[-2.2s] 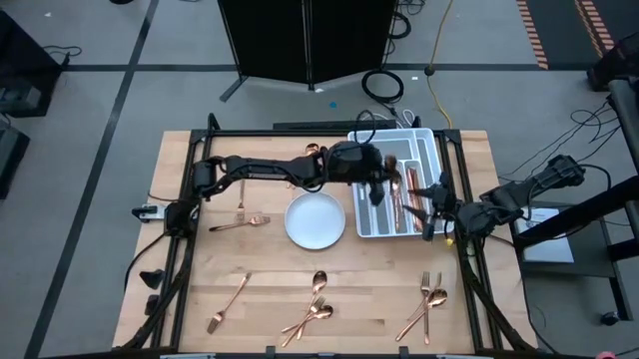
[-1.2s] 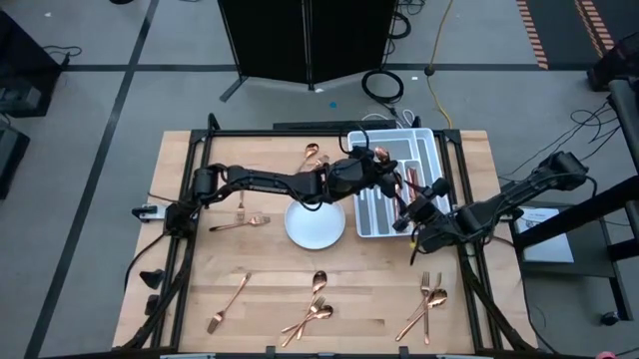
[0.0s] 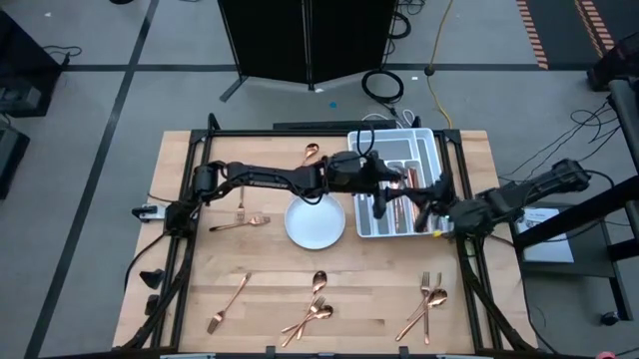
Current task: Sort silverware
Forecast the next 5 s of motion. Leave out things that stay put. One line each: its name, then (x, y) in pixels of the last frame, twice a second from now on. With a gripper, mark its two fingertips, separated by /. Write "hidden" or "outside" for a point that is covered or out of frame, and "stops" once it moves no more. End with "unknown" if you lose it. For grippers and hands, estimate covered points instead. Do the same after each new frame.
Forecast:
copper spoon: (399, 186) (402, 184) (403, 186) (402, 185) (398, 182) (391, 180) (396, 197) stops
robot's left gripper: (406, 176)/(409, 190) (413, 173)/(413, 188) (414, 186)/(414, 197) (415, 192)/(415, 193) (399, 167)/(399, 167) (395, 191)/(395, 191) (396, 197)/(397, 197) (395, 195)/(399, 195) (394, 200)/(398, 199) (361, 183)/(365, 187) (304, 142)/(309, 146)
robot's right gripper: (404, 190)/(404, 189) (408, 199)/(408, 199) (407, 198)/(407, 198) (403, 201)/(403, 201) (416, 181)/(419, 176) (414, 189)/(418, 181) (412, 195)/(416, 186) stops

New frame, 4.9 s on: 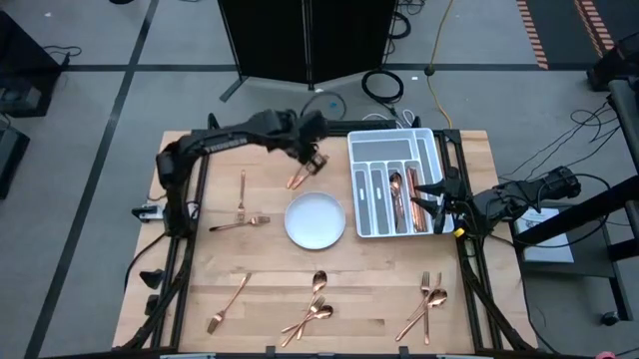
copper spoon: (302, 166) (302, 166) (302, 166) (299, 164) (313, 158) (362, 173) (396, 187) (399, 192) (397, 198) stops
robot's left gripper: (303, 148)/(308, 153) (293, 151)/(298, 155) (299, 157)/(304, 161) (299, 164)/(301, 166) (307, 149)/(307, 149) (377, 182)/(378, 182) (404, 189)/(404, 189) (400, 194)/(401, 194) (398, 194)/(402, 193) (398, 187)/(403, 188) (305, 173)/(309, 178)

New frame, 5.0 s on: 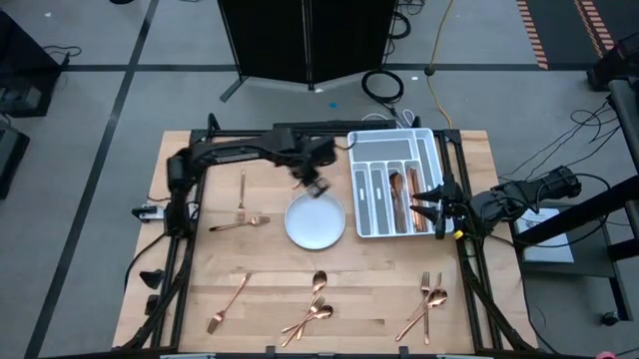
copper spoon: (310, 303) (310, 303) (310, 303) (310, 303) (310, 303) (310, 303) (310, 297) (309, 280) (309, 276) (310, 272) (311, 271)
small copper spoon: (310, 318) (310, 318) (310, 318) (310, 318) (310, 318) (310, 318) (313, 314) (321, 302) (324, 300) stops
copper fork: (304, 321) (304, 321) (304, 321) (304, 321) (304, 321) (304, 321) (300, 317) (291, 307) (291, 304) stops
robot's left gripper: (305, 173)/(309, 178) (262, 230)/(265, 236) (305, 286)/(309, 291) (311, 297)/(316, 302) (311, 291)/(316, 296) (316, 289)/(321, 295) (318, 281)/(321, 287) (314, 259)/(317, 265) (313, 253)/(316, 259) (310, 266)/(314, 271) (313, 265)/(318, 271)

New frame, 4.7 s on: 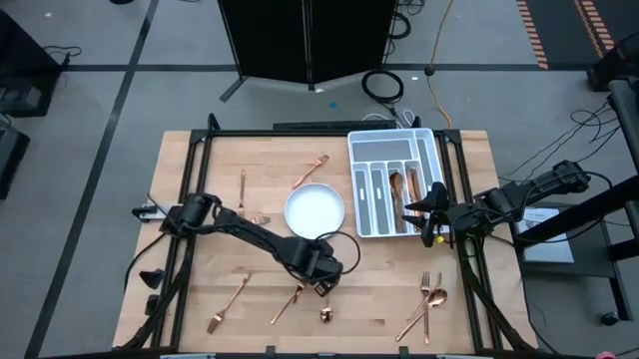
copper spoon: (310, 272) (312, 270) (313, 269) (347, 254) (380, 203) (394, 192) (399, 195) stops
robot's left gripper: (312, 266)/(316, 271) (314, 265)/(318, 271) (312, 270)/(313, 271) (346, 252)/(346, 252) (387, 199)/(387, 199) (404, 185)/(404, 185) (400, 191)/(403, 190) (402, 191)/(407, 192) (347, 231)/(351, 237) (338, 287)/(332, 291) (331, 291)/(324, 292)

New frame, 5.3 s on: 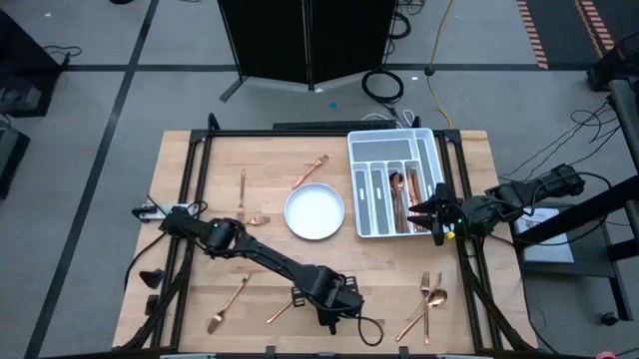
robot's left gripper: (331, 293)/(324, 294) (329, 296)/(323, 297) (335, 289)/(334, 289) (380, 238)/(380, 238) (398, 192)/(398, 192) (403, 193)/(403, 193) (397, 196)/(403, 196) (400, 192)/(406, 196) (386, 233)/(389, 242) (363, 226)/(364, 235) (358, 229)/(359, 239)
robot's right gripper: (407, 218)/(409, 210) (407, 218)/(409, 210) (407, 218)/(409, 210) (407, 214)/(409, 205) (411, 203)/(414, 194) (413, 198)/(416, 189) (413, 198)/(416, 189) (414, 204)/(416, 195) (422, 258)/(416, 249) (420, 310)/(414, 301) (428, 342)/(421, 332)

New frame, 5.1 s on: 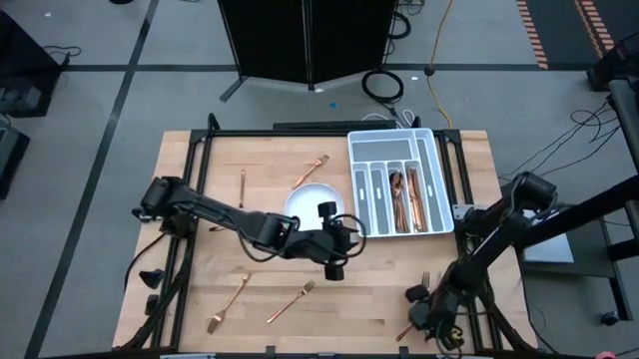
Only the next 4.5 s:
copper spoon: (422, 313) (422, 313) (422, 312) (415, 311) (398, 308) (391, 277) (394, 244) (396, 206) (397, 198) (398, 200)
copper fork: (426, 306) (426, 306) (426, 307) (425, 307) (416, 313) (423, 318) stops
robot's left gripper: (359, 232)/(359, 242) (359, 233)/(359, 243) (359, 234)/(359, 243) (359, 232)/(360, 242) (359, 234)/(360, 244) (355, 239)/(356, 248) (347, 247)/(348, 256) (333, 229)/(334, 239) (328, 226)/(329, 235) (328, 224)/(329, 233)
robot's right gripper: (425, 341)/(419, 331) (419, 330)/(413, 319) (422, 320)/(417, 310) (420, 316)/(420, 315) (392, 311)/(392, 310) (382, 272)/(382, 272) (390, 247)/(390, 247) (397, 202)/(397, 202) (411, 189)/(411, 189) (405, 201)/(405, 201)

